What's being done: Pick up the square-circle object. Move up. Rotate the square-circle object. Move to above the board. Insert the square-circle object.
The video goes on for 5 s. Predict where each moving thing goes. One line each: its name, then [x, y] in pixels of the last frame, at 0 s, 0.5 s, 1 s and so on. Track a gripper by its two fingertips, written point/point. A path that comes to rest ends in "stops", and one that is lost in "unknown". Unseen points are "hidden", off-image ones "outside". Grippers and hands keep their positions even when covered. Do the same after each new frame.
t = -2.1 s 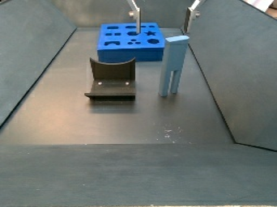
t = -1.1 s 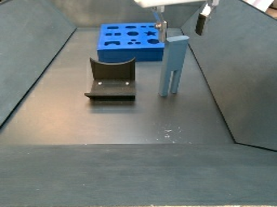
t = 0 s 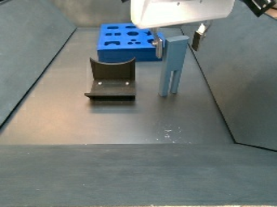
light blue two-pronged square-circle peg: [174, 64] [174, 64] [175, 63] [175, 61] [175, 55] [176, 41] [178, 20] [180, 11] [180, 11] stops
gripper: [161, 56]/[192, 50] [162, 58]/[193, 52] [171, 57]/[185, 54] [170, 55]/[183, 52] [169, 56]/[183, 52] [172, 34]/[187, 32] [174, 4]/[189, 3] outside outside outside outside

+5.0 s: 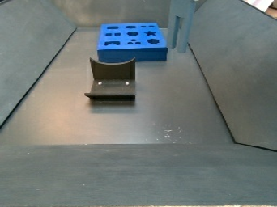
light blue two-pronged square-circle peg: [182, 11] [182, 11] [183, 12] [182, 12] [182, 12] [182, 12] [182, 13] [182, 19] [179, 37] [175, 55] [175, 58]
gripper: outside outside outside outside outside outside outside [192, 1]/[174, 1] [186, 29]/[170, 30] [188, 49]/[160, 50] [193, 33]/[158, 33]

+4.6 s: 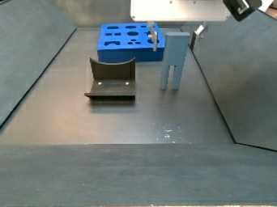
gripper: [190, 49]/[157, 50] [195, 28]/[159, 28] [197, 19]/[162, 21] [193, 18]/[165, 24] [188, 16]/[171, 26] [182, 15]/[177, 27] [176, 15]/[184, 27] [170, 15]/[191, 27] [166, 16]/[196, 26] [162, 18]/[198, 24] [161, 20]/[199, 22]

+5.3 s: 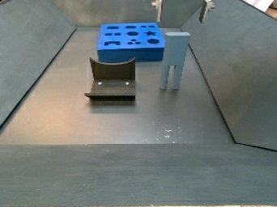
light blue two-pronged square-circle peg: [175, 58] [175, 57] [174, 56] [172, 34] [169, 6] [168, 0] [165, 0] [159, 0] [153, 0] [148, 0] [145, 0]
gripper: [161, 20]/[198, 21] [160, 36]/[195, 36] [167, 51]/[182, 51] [163, 25]/[179, 25] outside outside outside outside outside outside outside

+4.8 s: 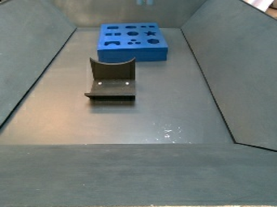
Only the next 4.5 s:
light blue two-pronged square-circle peg: [145, 0] [143, 0] [145, 1] [147, 1] [148, 2] [149, 2] [150, 2] [149, 4] [148, 5] [150, 8]
gripper: outside outside outside outside outside outside outside outside outside [144, 0]/outside

